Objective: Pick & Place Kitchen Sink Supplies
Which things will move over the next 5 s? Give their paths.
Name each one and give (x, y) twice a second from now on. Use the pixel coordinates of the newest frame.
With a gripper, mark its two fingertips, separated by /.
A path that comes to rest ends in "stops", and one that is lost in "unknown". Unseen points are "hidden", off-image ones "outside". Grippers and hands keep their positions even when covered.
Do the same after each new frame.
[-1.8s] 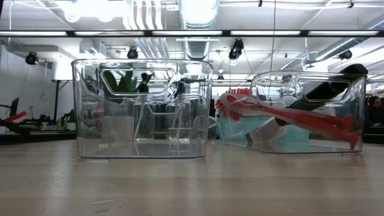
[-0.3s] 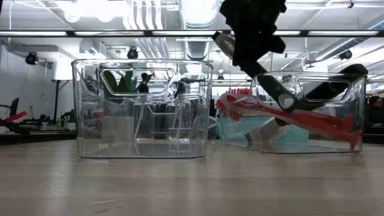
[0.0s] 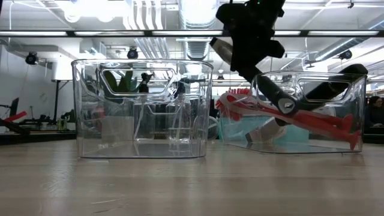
dish brush with dark looped handle: (254, 76) (257, 91) (263, 109) stops
robot's left gripper: outside outside outside outside (139, 48)/(152, 45) (138, 66)/(151, 68) (132, 82)/(144, 86) (133, 85)/(146, 88) (136, 87)/(148, 88) (141, 91)/(153, 92) (146, 89)/(152, 90)
robot's right gripper: (233, 71)/(240, 75) (236, 83)/(244, 87) (233, 68)/(246, 77) (237, 25)/(245, 39) (250, 27)/(255, 31) (274, 19)/(273, 25) outside/(289, 8) outside/(289, 8) outside/(289, 9) outside/(288, 10) (296, 4)/(289, 15)

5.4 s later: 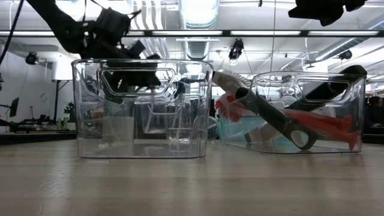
clear pump bottle: (153, 97) (145, 51) (149, 42) (156, 40) (172, 63) (171, 84) (171, 85) (166, 85) stops
robot's left gripper: (152, 82)/(158, 81) (151, 47)/(155, 43) (152, 13)/(153, 4) (166, 2)/outside (188, 33)/(189, 23) (193, 53)/(194, 43) (189, 32)/(188, 9) outside (169, 42)/(176, 34) (167, 79)/(178, 77) (173, 87)/(184, 86)

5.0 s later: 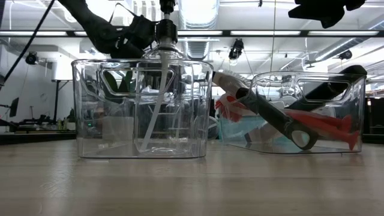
clear pump bottle: (179, 114) (179, 114) (179, 103) (175, 75) (172, 47) (172, 48) (175, 74) (178, 100) stops
robot's left gripper: (173, 87)/(184, 86) (178, 89)/(187, 87) (180, 86)/(185, 85) (171, 49)/(175, 47) (173, 12)/(174, 5) (184, 25)/(184, 17) (193, 59)/(194, 53) (192, 58)/(193, 51) (187, 34)/(191, 23) (170, 57)/(178, 52) (168, 81)/(176, 80)

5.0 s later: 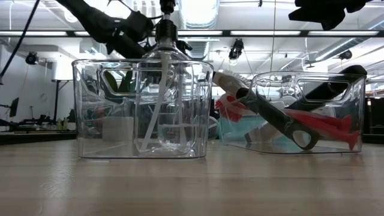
clear pump bottle: (164, 85) (164, 85) (164, 85) (164, 85) (164, 85) (164, 85) (164, 85) (169, 84) (174, 83) (183, 83) (193, 83)
clear pump bottle: (178, 113) (178, 113) (178, 113) (177, 112) (176, 112) (171, 94) (162, 53) (151, 52) (140, 51) (138, 65) (136, 84)
clear plastic bin: (142, 109) (142, 109) (142, 109) (142, 109) (142, 109) (142, 109) (142, 109) (142, 109) (142, 109) (146, 108) (155, 108)
robot's left gripper: (168, 81)/(176, 80) (169, 90)/(178, 91) (173, 93)/(182, 94) (173, 90)/(183, 91) (176, 90)/(180, 90) (179, 74)/(183, 73) (172, 26)/(175, 23) outside outside (161, 25)/(163, 17) (165, 40)/(168, 31)

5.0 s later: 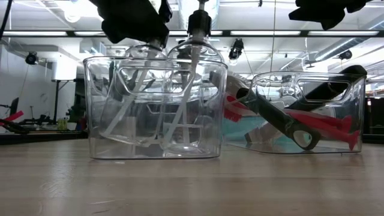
clear pump bottle: (136, 84) (127, 86) stops
robot's left gripper: (165, 40)/(168, 31) (159, 27)/(162, 10) (159, 1)/outside (178, 34)/(185, 22) (189, 67)/(199, 59) (195, 94)/(208, 87) (194, 111)/(208, 106) (195, 120)/(209, 116) (193, 124)/(208, 120) (193, 126)/(205, 124) (194, 128)/(201, 127)

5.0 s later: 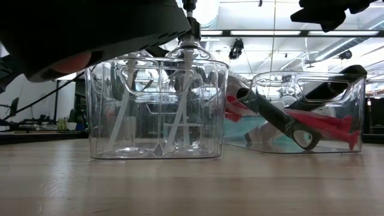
clear pump bottle: (187, 113) (183, 113) (179, 113) (177, 113) (175, 112) (168, 111) (163, 99) (158, 74) (154, 48) (150, 37) (148, 49)
robot's left gripper: (194, 128)/(201, 127) (197, 126)/(202, 125) (200, 115)/(201, 115) (195, 116)/(204, 114) (192, 127)/(200, 127) (192, 132)/(196, 132) (190, 125)/(194, 125) (197, 65)/(200, 62) (185, 9)/(186, 1) (159, 13)/(157, 5) (161, 17)/(159, 9)

